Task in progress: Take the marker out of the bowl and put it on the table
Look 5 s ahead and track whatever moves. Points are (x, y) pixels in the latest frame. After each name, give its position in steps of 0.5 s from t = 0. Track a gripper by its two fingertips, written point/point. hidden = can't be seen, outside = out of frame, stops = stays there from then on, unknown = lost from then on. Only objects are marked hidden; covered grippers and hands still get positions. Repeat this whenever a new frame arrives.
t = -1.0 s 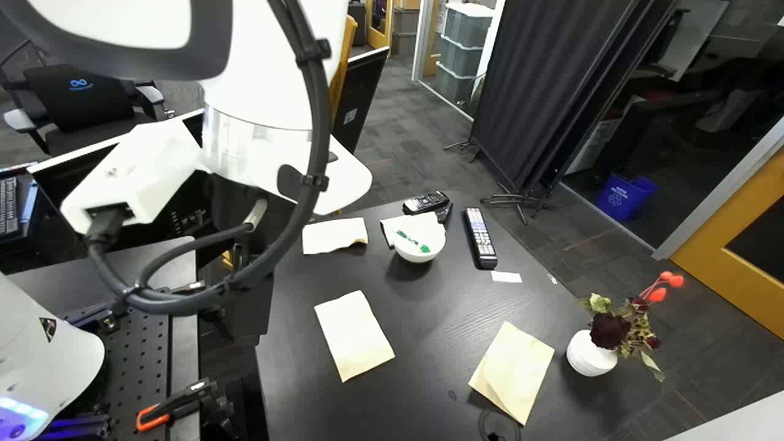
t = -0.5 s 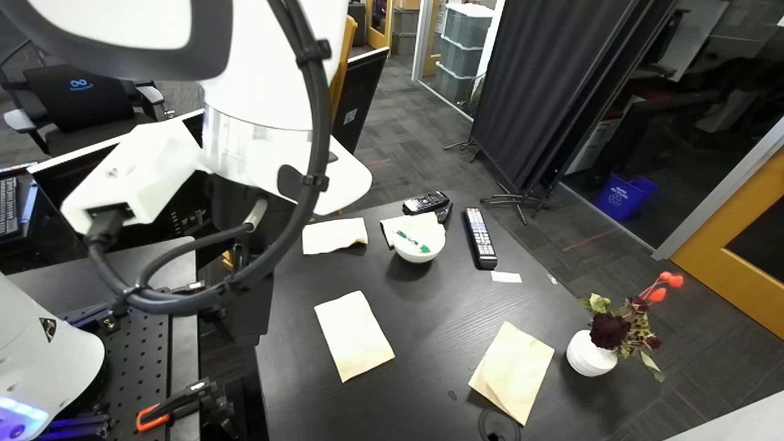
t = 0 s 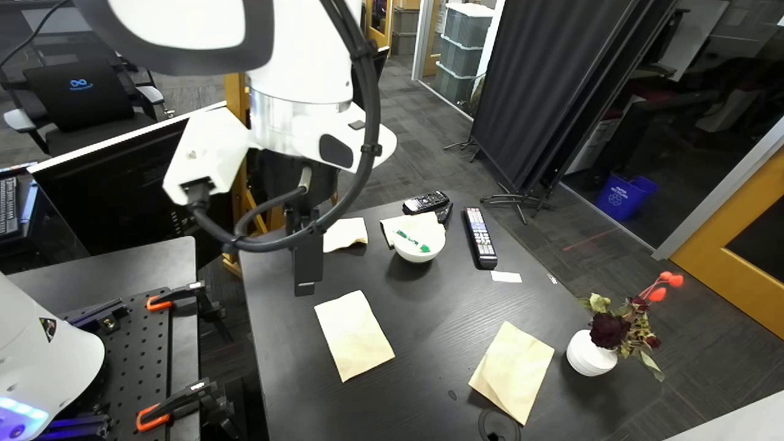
green and white marker: (414, 243) (414, 243) (414, 243) (414, 243) (414, 243) (414, 243) (414, 242) (414, 241) (416, 239) (420, 234) (428, 213)
gripper: (306, 292)/(297, 245) (363, 216)/(354, 187) (380, 209)/(376, 182) (398, 221)/(397, 195) (409, 236)/(408, 209) (410, 245)/(410, 219) (412, 246)/(412, 220) (412, 244)/(413, 226) (411, 245)/(412, 232) (414, 240)/(415, 235) (426, 218)/(427, 212)

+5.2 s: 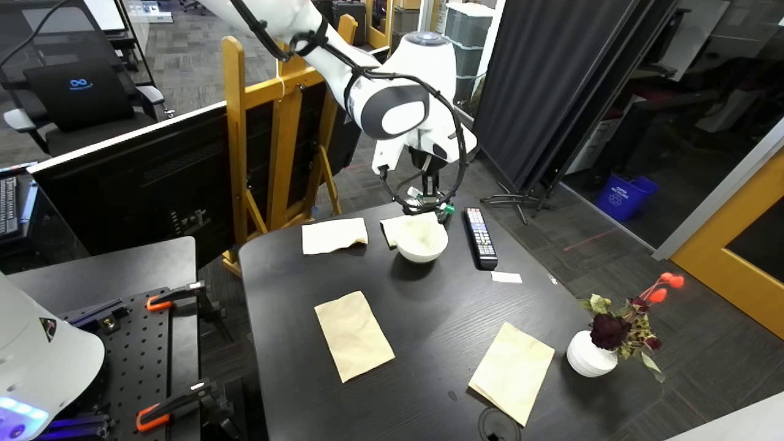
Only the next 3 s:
green and white marker: (431, 201) (452, 230) (457, 261) (439, 294) (429, 315) stops
gripper: (432, 206)/(432, 200) (462, 221)/(461, 215) (462, 275)/(460, 268) (440, 308)/(438, 302) (433, 325)/(430, 310) (450, 326)/(443, 293) (456, 309)/(448, 274)

